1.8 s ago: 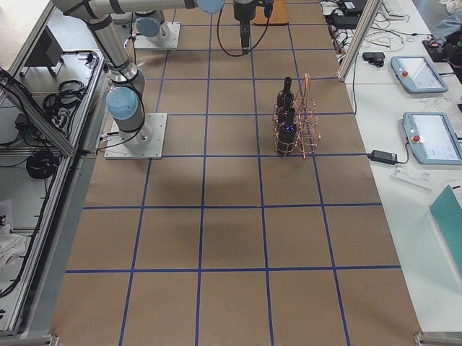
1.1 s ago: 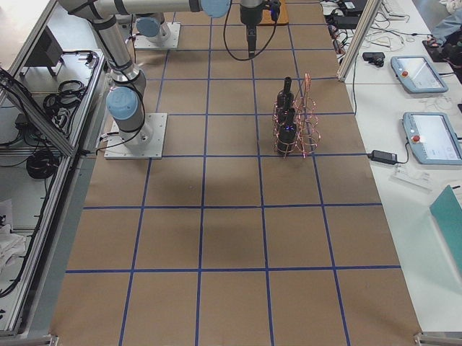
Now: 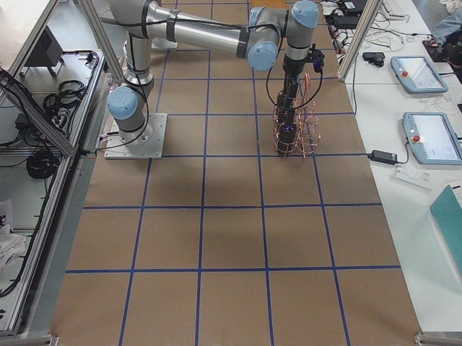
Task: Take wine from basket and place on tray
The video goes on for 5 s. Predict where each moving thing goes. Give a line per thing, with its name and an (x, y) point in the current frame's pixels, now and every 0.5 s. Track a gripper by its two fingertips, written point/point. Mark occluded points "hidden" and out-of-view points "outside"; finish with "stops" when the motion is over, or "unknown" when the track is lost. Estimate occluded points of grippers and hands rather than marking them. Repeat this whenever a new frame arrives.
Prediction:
dark wine bottle: (286, 117) (286, 117) (286, 117) (286, 114) (284, 103) (263, 89) (241, 74) (226, 61) (221, 49) (216, 37) (215, 35)
robot's right gripper: (287, 84)/(289, 100) (286, 90)/(288, 105) (286, 96)/(287, 105) (288, 96)/(288, 101) (285, 80)/(286, 85) (264, 61)/(264, 67) (236, 50)/(234, 55) (227, 37)/(224, 41) (219, 28)/(216, 31) (214, 18)/(211, 21) (213, 14)/(210, 17)

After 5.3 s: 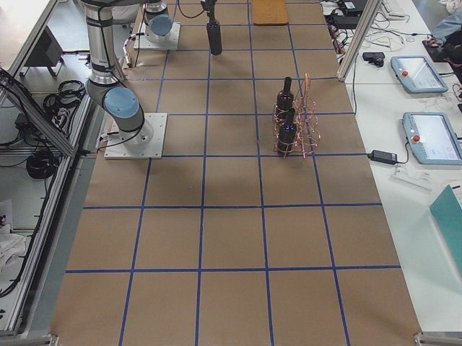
robot's left gripper: outside outside outside outside outside outside outside (223, 1)/(223, 9) (218, 8)/(218, 17) (215, 13)/(214, 21) (214, 16)/(214, 21)
robot's right gripper: (213, 15)/(210, 18) (212, 15)/(209, 18) (212, 16)/(209, 19) (215, 9)/(208, 18) (219, 1)/(213, 11) (233, 7)/(230, 19) (231, 20)/(232, 33) (229, 25)/(230, 39) stops

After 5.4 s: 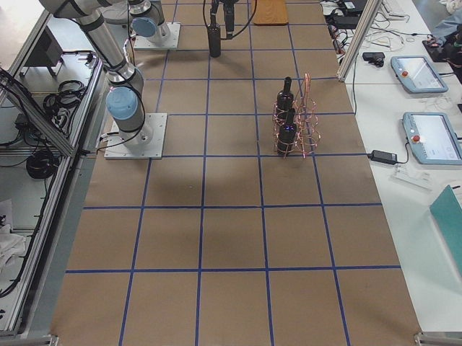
dark wine bottle: (214, 35) (228, 25) (241, 15) (255, 5) (265, 2) (268, 1) (269, 2) stops
robot's left gripper: (214, 16)/(213, 21) (215, 16)/(215, 19) outside/(229, 2) outside outside outside outside outside outside outside outside

